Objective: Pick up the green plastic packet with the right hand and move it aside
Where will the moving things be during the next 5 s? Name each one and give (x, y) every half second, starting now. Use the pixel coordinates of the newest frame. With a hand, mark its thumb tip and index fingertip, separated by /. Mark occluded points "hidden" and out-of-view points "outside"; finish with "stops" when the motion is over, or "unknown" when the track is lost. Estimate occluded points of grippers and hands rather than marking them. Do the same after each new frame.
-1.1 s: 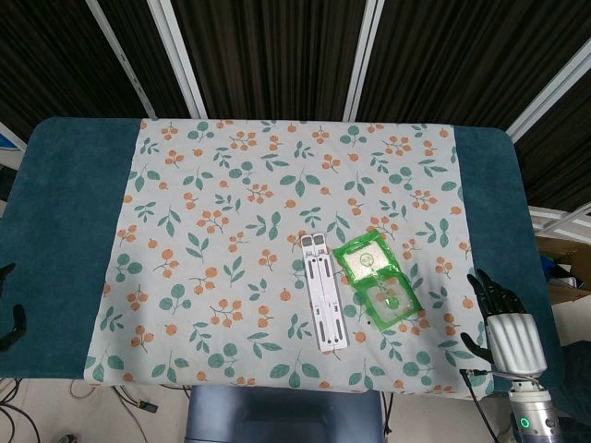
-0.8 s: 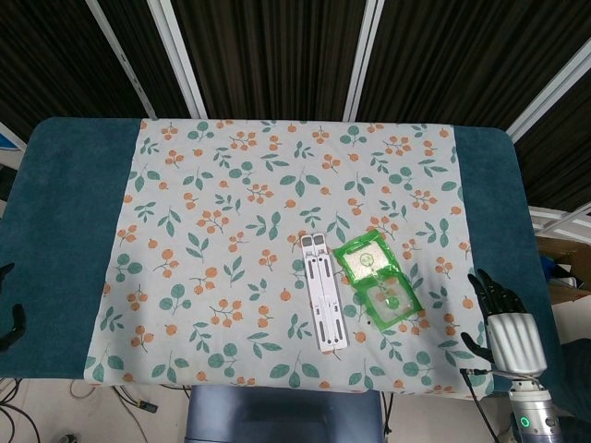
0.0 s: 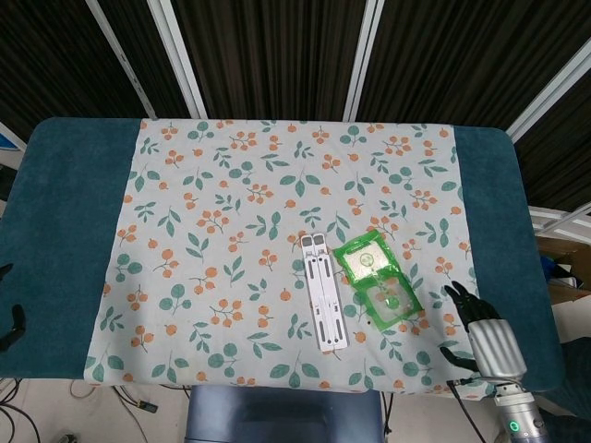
green plastic packet: (378, 280) (378, 280) (378, 280) (378, 280) (378, 279) (379, 278) (381, 270) (383, 267) (381, 262) (379, 253) (397, 226)
right robot hand: (441, 348)/(445, 286) (402, 353)/(394, 293) (376, 344)/(366, 288) (360, 323)/(347, 268) (357, 307)/(345, 257) (358, 289)/(352, 247) (364, 277)/(357, 243) (367, 272)/(358, 242) (368, 258)/(362, 237) (370, 239)/(367, 225) (388, 210)/(385, 198)

